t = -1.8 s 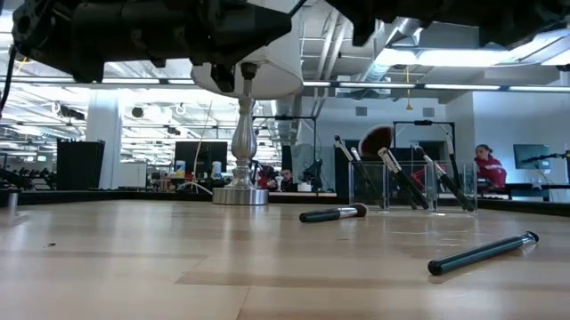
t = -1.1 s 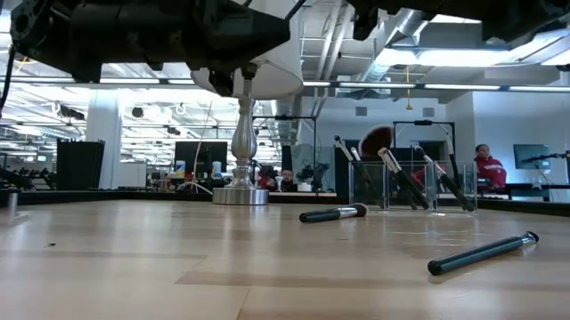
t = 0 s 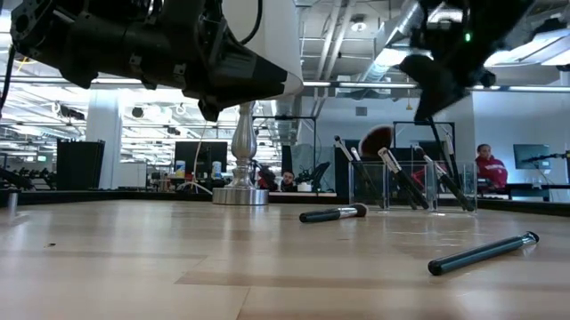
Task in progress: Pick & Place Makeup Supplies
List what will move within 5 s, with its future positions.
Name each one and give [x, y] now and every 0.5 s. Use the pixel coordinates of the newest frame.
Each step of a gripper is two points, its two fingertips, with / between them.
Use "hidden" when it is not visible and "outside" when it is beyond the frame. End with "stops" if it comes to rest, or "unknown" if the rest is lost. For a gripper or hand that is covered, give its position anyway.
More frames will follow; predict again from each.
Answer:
thin black eyeshadow brush: [436, 139] [435, 169] stops
robot's left gripper: [283, 87]/[285, 77] [283, 87]/[285, 76] [338, 137]/[347, 131] [419, 101]/[436, 86] [367, 61]/[384, 45] [256, 23]/[259, 3] [261, 72]/[267, 56] [262, 71]/[267, 55] [264, 70]/[268, 54] [264, 70]/[269, 53] [272, 72]/[278, 57]
robot's right gripper: [415, 120]/[416, 120] [412, 136]/[417, 135] [377, 38]/[382, 42] [389, 13]/[391, 21] outside outside [483, 119]/[462, 126] [485, 72]/[462, 84] [518, 227]/[460, 216] [528, 76]/[486, 81] [532, 146]/[489, 154]

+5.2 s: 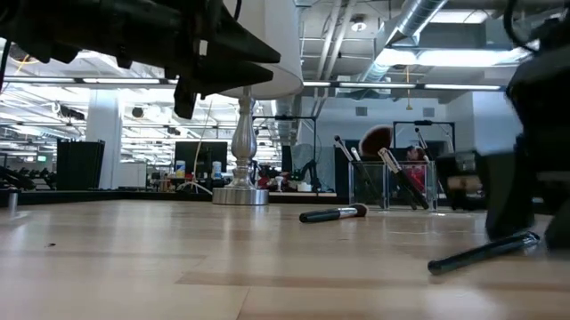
long slim black makeup brush: [484, 253] [450, 245] [417, 237] [383, 229] [383, 229] [381, 218] [379, 208] stops
robot's left gripper: [273, 73]/[279, 59] [290, 57]/[294, 39] [375, 113]/[384, 94] [362, 165]/[376, 140] [361, 165]/[376, 143] [361, 164]/[376, 141] [355, 175]/[371, 156] [349, 194]/[361, 176] [341, 225]/[355, 211] [360, 225]/[369, 214] [367, 214]/[368, 212]
robot's right gripper: [543, 245]/[492, 238] [474, 275]/[469, 274] [414, 233]/[414, 233] [404, 220]/[402, 220] [410, 182]/[393, 180] [380, 266]/[364, 259] [392, 261]/[391, 260] [395, 251]/[394, 250] [391, 249]/[390, 249] [390, 248]/[388, 248] [385, 230]/[381, 229]

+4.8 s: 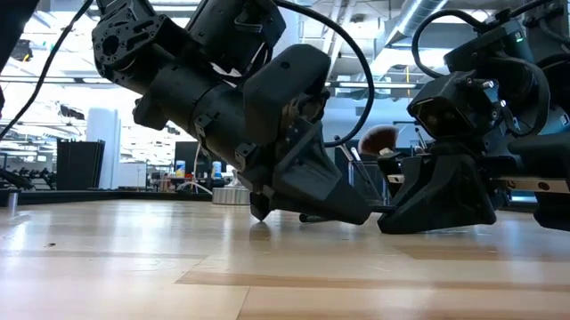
long slim black makeup brush: [379, 210] hidden hidden hidden hidden hidden hidden [336, 51] [374, 116] [383, 162] [387, 165]
robot's left gripper: [365, 217]/[366, 216] [370, 204]/[371, 203] [288, 60]/[288, 59] [284, 14]/[284, 13] [284, 16]/[284, 15] [283, 18]/[284, 17] [283, 19]/[284, 16] [280, 29]/[285, 17] [281, 38]/[287, 25] [282, 50]/[289, 38] [282, 70]/[289, 58]
robot's right gripper: [389, 247]/[386, 246] [366, 118]/[358, 122] outside outside/[346, 12] outside outside outside [347, 12]/[347, 13] [371, 109]/[371, 109] [376, 157]/[378, 157] [360, 114]/[364, 116]

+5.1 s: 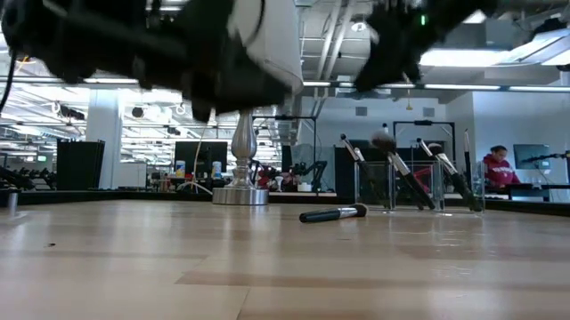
thick black and silver powder brush: [333, 213] [334, 213] [333, 214] [314, 214] [301, 211] [297, 213] [303, 202] [304, 125] [304, 48] [305, 18] [305, 19]
robot's left gripper: [283, 98]/[291, 88] [323, 183]/[335, 180] [318, 222]/[334, 224] [309, 185]/[322, 187] [295, 208]/[309, 211] [292, 225]/[303, 229] [304, 205]/[307, 205] [317, 63]/[319, 61] [304, 14]/[307, 10] [294, 17]/[297, 14] [295, 18]/[299, 15]
robot's right gripper: [352, 90]/[357, 94] [341, 35]/[344, 45] [340, 48]/[340, 60] [335, 91]/[336, 101] [336, 70]/[337, 82] [337, 70]/[338, 83] outside [385, 25]/[382, 38] outside/[324, 30] outside/[318, 15] [313, 7]/[313, 18]

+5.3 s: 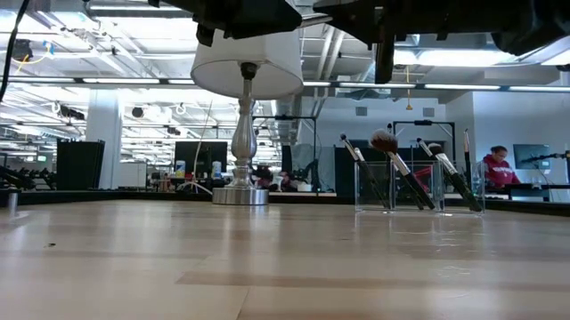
thick black and silver powder brush: [305, 20] [331, 36] [378, 69] [429, 108] [443, 118] [454, 131] [450, 157] [446, 163] stops
robot's left gripper: [295, 22]/[299, 18] [291, 23]/[301, 14] [286, 24]/[297, 16] [286, 24]/[297, 16] [286, 24]/[297, 16] [288, 23]/[298, 15] [288, 24]/[298, 14] outside outside outside outside
robot's right gripper: [313, 12]/[313, 13] [313, 21]/[314, 22] [388, 30]/[388, 30] [414, 91]/[415, 91] [408, 74]/[408, 74] [432, 102]/[432, 102] [426, 129]/[430, 127] [416, 51]/[421, 51] outside outside outside/[445, 2]

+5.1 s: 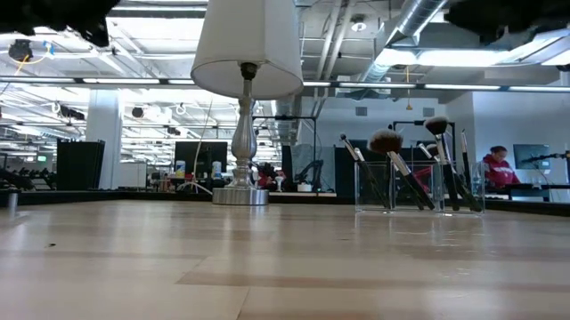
robot's left gripper: outside [136, 18]/[132, 14] [142, 34]/[140, 33] [150, 51]/[149, 49] [154, 61]/[152, 60] stops
robot's right gripper: [449, 8]/[443, 14] [463, 34]/[456, 40] [457, 73]/[449, 77] [453, 80]/[446, 86] stops

